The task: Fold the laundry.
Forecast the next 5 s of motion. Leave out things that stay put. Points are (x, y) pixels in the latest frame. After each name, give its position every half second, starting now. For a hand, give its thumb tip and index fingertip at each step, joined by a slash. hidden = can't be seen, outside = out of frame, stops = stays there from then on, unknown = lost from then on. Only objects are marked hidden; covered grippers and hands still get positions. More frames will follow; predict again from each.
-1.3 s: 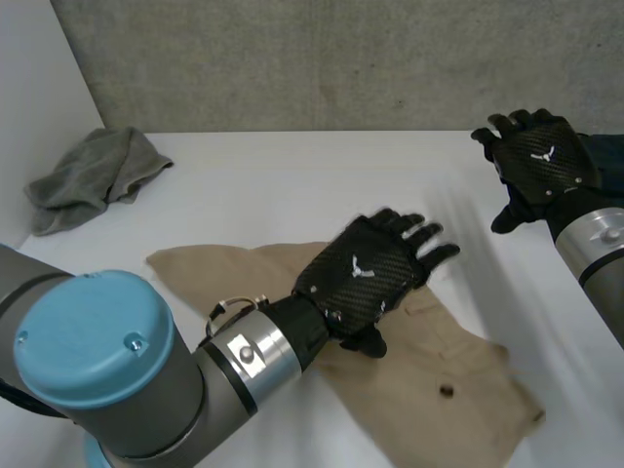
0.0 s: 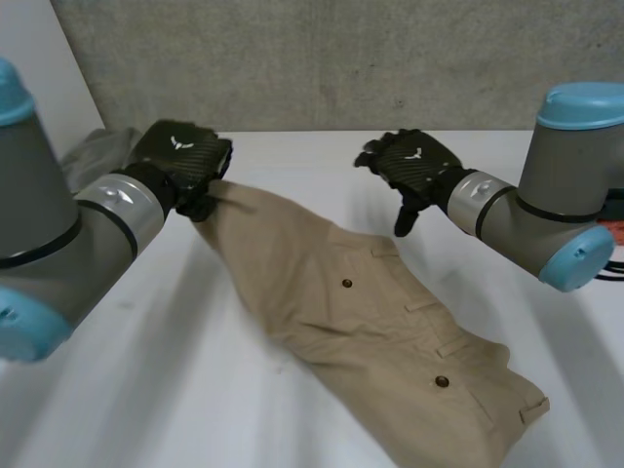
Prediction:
khaki shorts: (375, 341) (375, 327) (249, 29) (289, 192) (326, 304) (343, 238) (346, 246) (375, 250) (380, 258) (361, 264) (361, 265)
left robot hand: (209, 208)/(222, 179) (234, 199)/(271, 146) outside outside (238, 371)/(248, 354) (265, 179)/(277, 153) (269, 190)/(285, 129) (255, 215)/(277, 128) (248, 210)/(268, 111) (265, 206)/(284, 105) (333, 277)/(359, 199)
right robot hand: (400, 233)/(356, 164) (359, 219)/(347, 192) outside outside (460, 353)/(431, 324) (429, 188)/(416, 163) (437, 253)/(418, 196) (500, 276)/(481, 227) (456, 265)/(422, 216) (361, 269)/(311, 200) (408, 268)/(391, 199)

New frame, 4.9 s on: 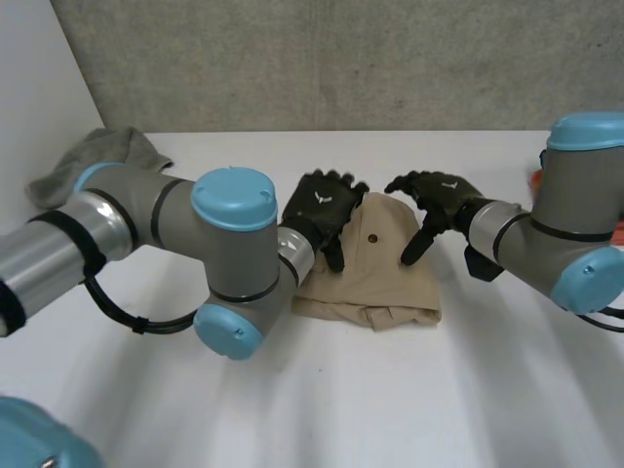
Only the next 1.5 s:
left robot hand: (337, 268)/(366, 188) (321, 286)/(346, 208) (321, 222)/(376, 117) (312, 233)/(370, 130)
right robot hand: (406, 261)/(386, 190) (417, 287)/(403, 219) (419, 294)/(395, 205) (393, 326)/(364, 247)

